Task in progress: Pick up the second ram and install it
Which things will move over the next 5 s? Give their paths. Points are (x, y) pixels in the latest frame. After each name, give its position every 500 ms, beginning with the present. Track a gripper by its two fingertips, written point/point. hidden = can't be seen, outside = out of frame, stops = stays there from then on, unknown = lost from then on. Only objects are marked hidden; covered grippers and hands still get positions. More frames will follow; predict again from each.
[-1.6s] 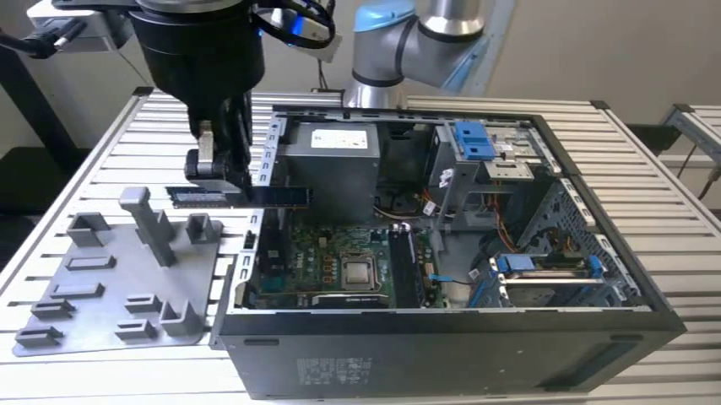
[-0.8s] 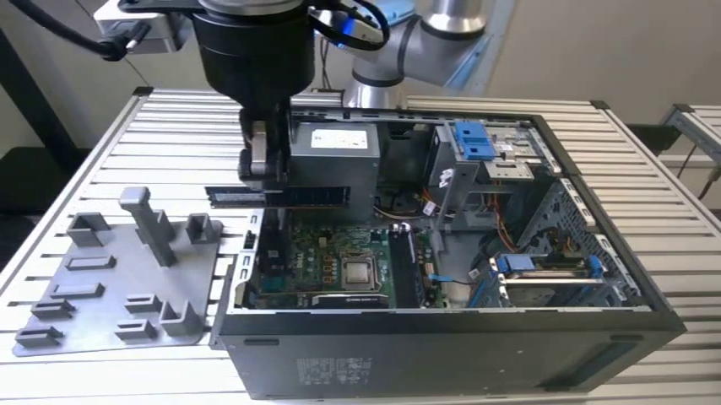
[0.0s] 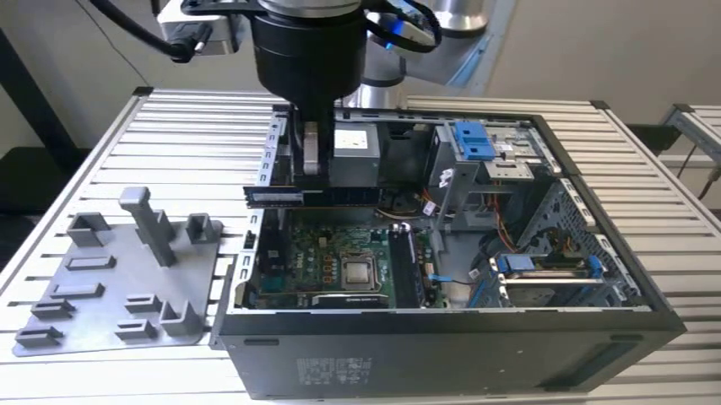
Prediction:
RAM stick: (313, 197) (339, 197) (363, 197) (385, 197) (407, 197) (423, 197) (438, 197) (439, 191) (437, 183) (433, 173) (431, 164)
gripper: (315, 198)/(315, 202) (337, 198)/(337, 201) (360, 198)/(360, 201) (383, 197)/(383, 200) (405, 197)/(406, 200) (426, 197)/(426, 200) (438, 196)/(439, 199) (437, 193)/(438, 196) (434, 183)/(435, 186) (430, 173)/(431, 175) (427, 163)/(428, 166)

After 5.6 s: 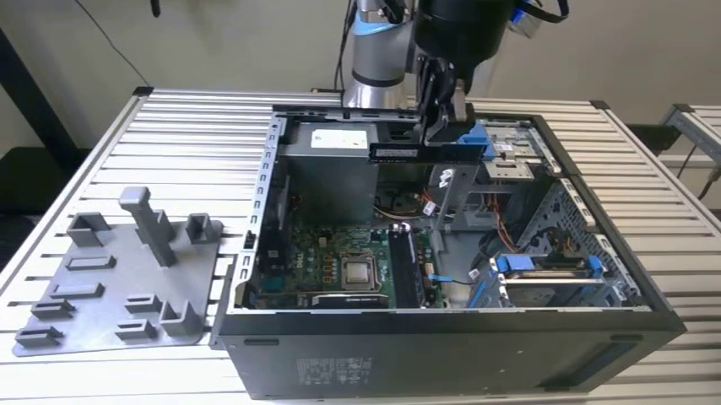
RAM stick: (428, 153) (426, 148) (424, 143) stops
gripper: (424, 153)/(425, 155) (422, 146)/(422, 148) (420, 140)/(420, 142) stops

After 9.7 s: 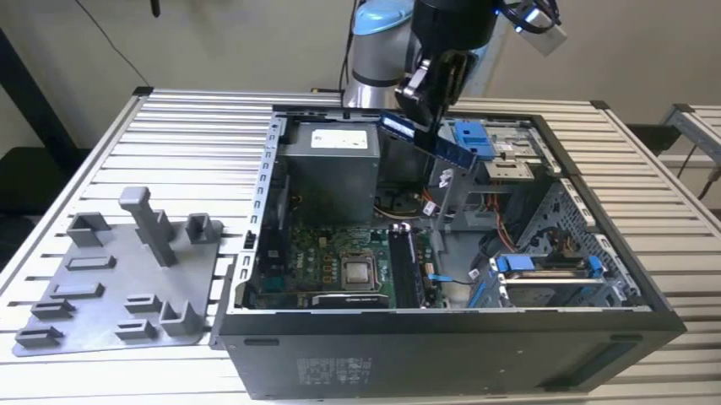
RAM stick: (427, 141) (427, 141) (428, 142) (428, 143) (428, 144) (428, 145) (428, 147) (428, 150) (429, 152) stops

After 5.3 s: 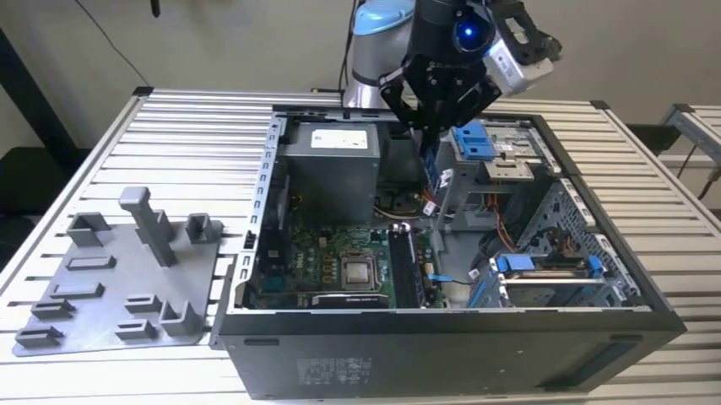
RAM stick: (429, 159) (428, 163) (427, 166) (425, 172) (424, 181) (424, 189) (424, 197) (423, 206) (421, 214) (418, 220) (415, 226)
gripper: (426, 151)/(422, 151) (425, 152)/(422, 152) (425, 156)/(421, 156) (424, 162)/(420, 162) (423, 168)/(420, 168) (423, 177)/(420, 176) (422, 183)/(419, 183) (421, 192)/(417, 192) (420, 199)/(416, 199) (417, 206)/(414, 206) (413, 211)/(410, 211)

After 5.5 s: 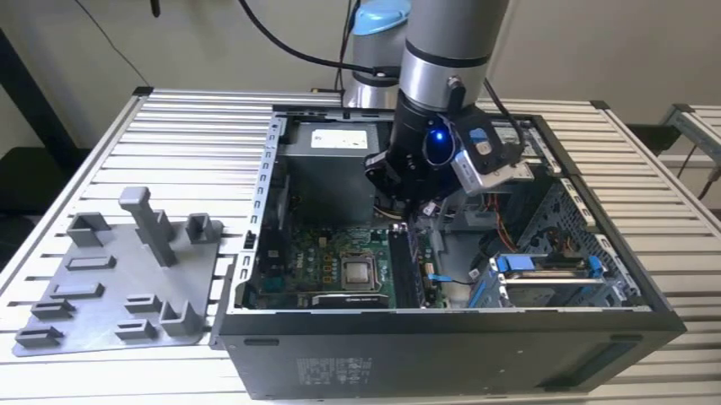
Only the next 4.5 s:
RAM stick: (411, 232) (408, 237) (406, 240) (404, 242) (403, 245) (403, 248) (401, 252) (400, 256) (399, 261) (398, 264)
gripper: (411, 216)/(408, 216) (409, 221)/(406, 221) (405, 225)/(402, 225) (405, 226)/(402, 226) (404, 229)/(401, 229) (403, 233)/(400, 233) (402, 237)/(399, 237) (401, 241)/(398, 241) (400, 246)/(397, 246) (400, 252)/(397, 252)

